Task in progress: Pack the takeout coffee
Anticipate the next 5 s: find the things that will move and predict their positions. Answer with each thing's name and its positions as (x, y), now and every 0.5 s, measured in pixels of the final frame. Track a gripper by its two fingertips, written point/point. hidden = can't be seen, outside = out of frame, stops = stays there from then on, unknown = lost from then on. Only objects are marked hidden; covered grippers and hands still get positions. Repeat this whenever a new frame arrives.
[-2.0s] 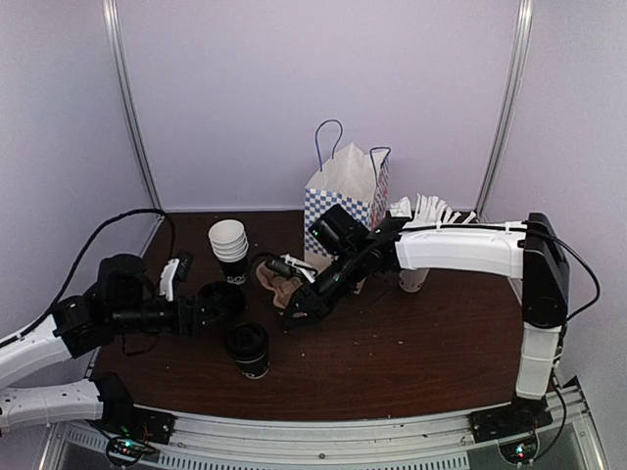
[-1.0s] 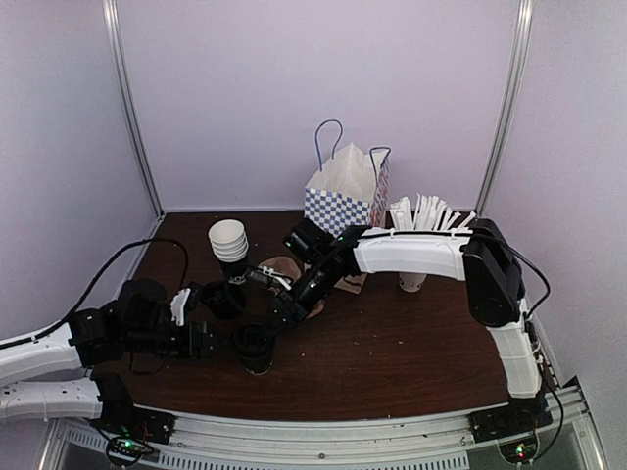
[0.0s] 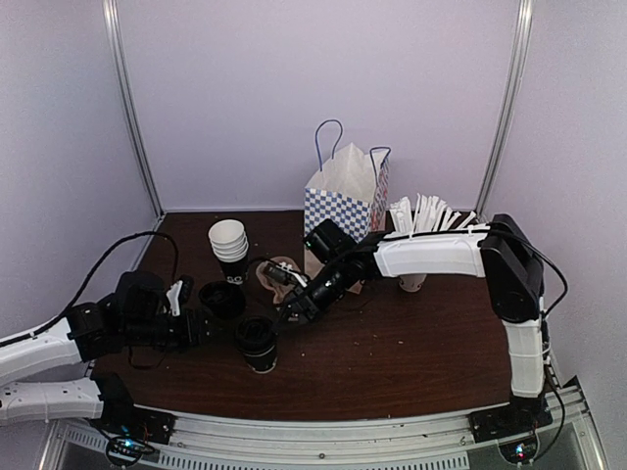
black lidded coffee cup: (257, 344) (257, 344) (257, 344) (260, 343) (261, 339) (263, 334) (264, 335) (263, 335) (260, 333) (251, 332) (249, 324)
robot's left gripper: (211, 335)/(226, 329) (215, 344)/(228, 334) (221, 345)/(235, 335) (229, 343)/(240, 335) (239, 330)/(243, 326) (245, 321)/(248, 318) (243, 323)/(246, 321) (245, 322)/(247, 321) (239, 320)/(241, 319) (225, 323)/(229, 322) (230, 299)/(242, 299)

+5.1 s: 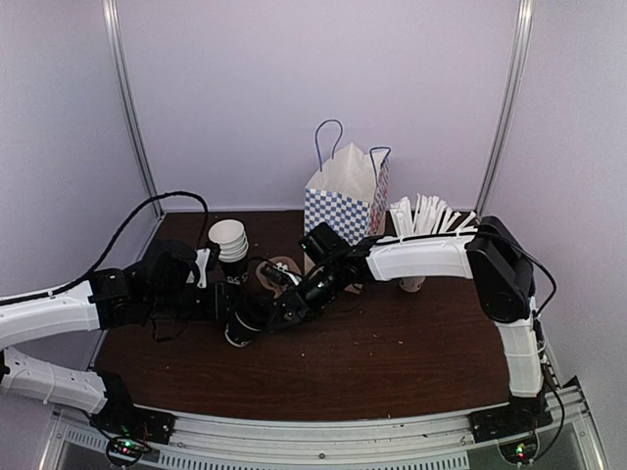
black lidded coffee cup: (248, 321) (256, 314) (258, 314) (259, 315) (255, 325) (242, 359) (220, 393) (208, 407) stops
brown cardboard cup carrier: (285, 290) (284, 290) (283, 290) (282, 291) (280, 293) (273, 298) stops
robot's left gripper: (230, 302)/(242, 302) (222, 305)/(237, 304) (237, 307)/(259, 306) (251, 290)/(269, 288) (257, 295)/(266, 294) (250, 290)/(253, 289) (231, 364)/(250, 384) (189, 381)/(212, 401) (173, 365)/(198, 380) (138, 357)/(164, 364) (136, 351)/(162, 358)
robot's right gripper: (270, 328)/(274, 328) (269, 328)/(275, 328) (276, 323)/(281, 321) (280, 322)/(285, 320) (283, 321)/(287, 318) (284, 320)/(289, 318) (298, 355)/(302, 344) (307, 341)/(309, 328) (304, 355)/(306, 340) (243, 421)/(241, 385) (227, 418)/(226, 391)

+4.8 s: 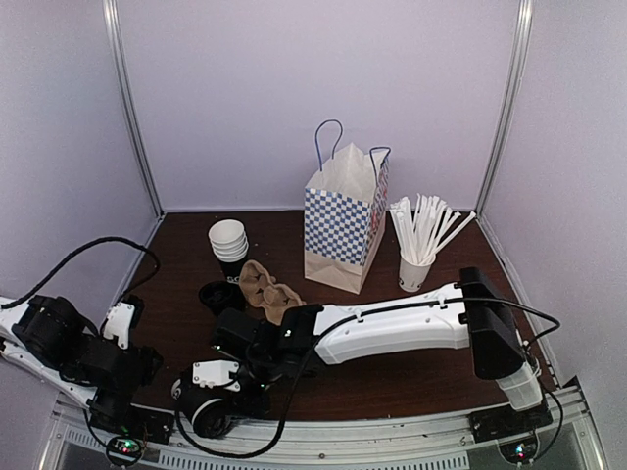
black lidded coffee cup: (203, 406) (203, 407) (202, 404) (230, 376) (291, 326) (350, 313) (367, 325) (365, 326) (365, 327) (363, 328) (369, 329)
robot's left gripper: (136, 353)/(162, 360) (135, 349)/(161, 356) (135, 348)/(161, 355) (144, 349)/(170, 359) (146, 340)/(174, 352) (171, 334)/(201, 346) (204, 330)/(234, 342) (207, 324)/(237, 337) (237, 313)/(266, 324) (248, 319)/(276, 330) (244, 322)/(271, 333)
robot's right gripper: (229, 419)/(228, 389) (226, 421)/(226, 400) (227, 415)/(227, 403) (242, 391)/(244, 381) (310, 322)/(314, 318) (378, 313)/(383, 316) (385, 307)/(396, 319) (396, 289)/(409, 280) (379, 307)/(388, 282) (364, 329)/(370, 298) (365, 321)/(372, 294)

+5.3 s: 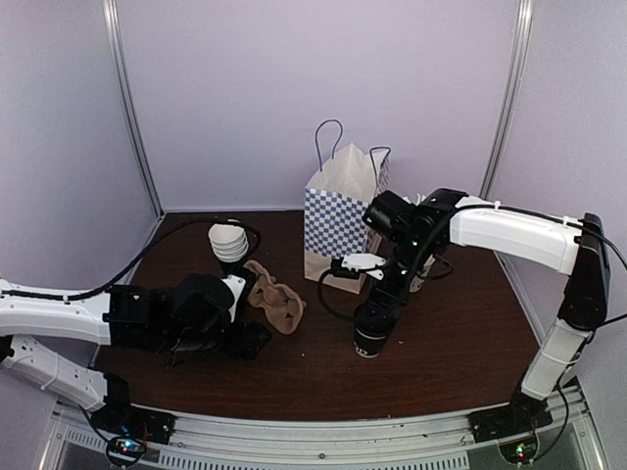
black lidded coffee cup: (372, 329) (372, 330) (379, 326) (438, 313) (487, 303) stops
brown cardboard cup carrier: (271, 297) (271, 297) (271, 297) (271, 297) (271, 297) (271, 297) (271, 297) (271, 297) (272, 297) (279, 293) (286, 290)
robot's left gripper: (242, 323)/(270, 335) (242, 324)/(269, 335) (242, 324)/(269, 335) (243, 320)/(271, 332) (245, 321)/(272, 333) (231, 311)/(259, 323) (219, 312)/(246, 321) (229, 313)/(248, 320) (259, 298)/(280, 307) (267, 291)/(285, 299) (282, 285)/(299, 293)
robot's right gripper: (367, 324)/(374, 295) (369, 331)/(375, 302) (378, 326)/(383, 301) (453, 300)/(465, 282) (477, 294)/(499, 278) (456, 236)/(472, 214) (374, 221)/(385, 196) (339, 222)/(349, 196) (389, 232)/(399, 200) (406, 233)/(419, 204) (408, 231)/(422, 205)

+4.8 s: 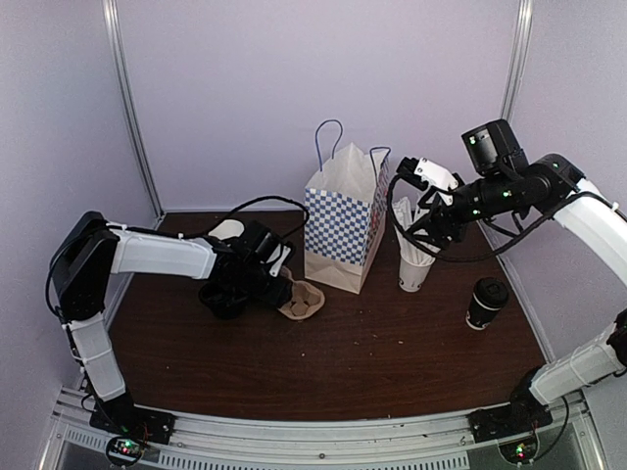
brown cardboard cup carrier: (286, 290) (287, 290) (288, 290) (266, 300) (227, 316) (189, 331) (180, 336) (186, 341) stops
blue checkered paper bag: (346, 219) (346, 219) (345, 217) (345, 215) (345, 215) (345, 215) (345, 215) (345, 215) (324, 238) (337, 293) (359, 304)
robot's left gripper: (273, 290)/(290, 298) (284, 278)/(302, 287) (284, 279)/(301, 288) (288, 286)/(298, 291) (278, 319)/(290, 326) (181, 329)/(195, 331) (174, 335)/(192, 334) (167, 324)/(190, 322) (165, 317)/(187, 314) (166, 285)/(188, 285) (175, 283)/(196, 284)
robot's right gripper: (408, 234)/(421, 206) (410, 232)/(424, 206) (416, 229)/(430, 205) (419, 228)/(433, 204) (415, 227)/(430, 204) (402, 219)/(415, 198) (365, 203)/(379, 181) (326, 208)/(337, 191) (323, 220)/(323, 220) (372, 285)/(372, 285) (423, 279)/(412, 248)

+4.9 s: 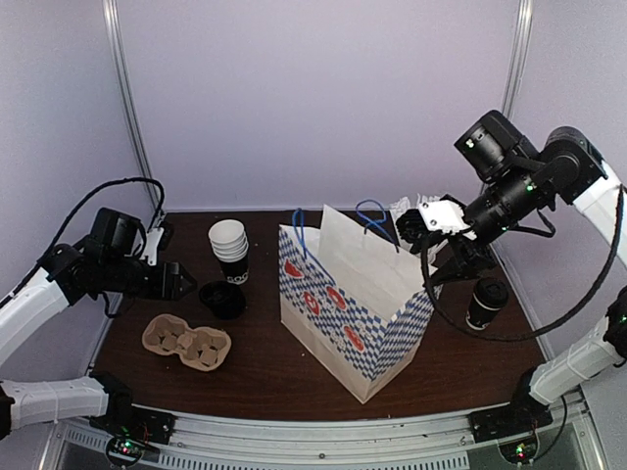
brown cardboard cup carrier: (187, 343) (187, 343) (187, 343) (187, 343) (187, 343) (187, 343) (187, 344) (209, 347) (216, 348) stops
blue checkered paper bag: (359, 304) (359, 304) (364, 299) (395, 321) (392, 329) (389, 335) (387, 336) (388, 335) (392, 319) stops
robot's left gripper: (175, 284)/(196, 285) (156, 284)/(180, 284) (149, 302)/(171, 304) (162, 320)/(175, 324) (176, 340)/(192, 346) (179, 331)/(202, 339) (178, 335)/(201, 343) (199, 356)/(223, 359) (220, 316)/(235, 327) (211, 338)/(212, 353) (216, 338)/(215, 353)
robot's right gripper: (425, 285)/(413, 253) (376, 245)/(383, 230) (386, 240)/(386, 240) (399, 261)/(399, 261) (397, 268)/(397, 268) (396, 274)/(396, 274) (395, 274)/(395, 274) (396, 273)/(396, 273) (408, 256)/(408, 255) stops

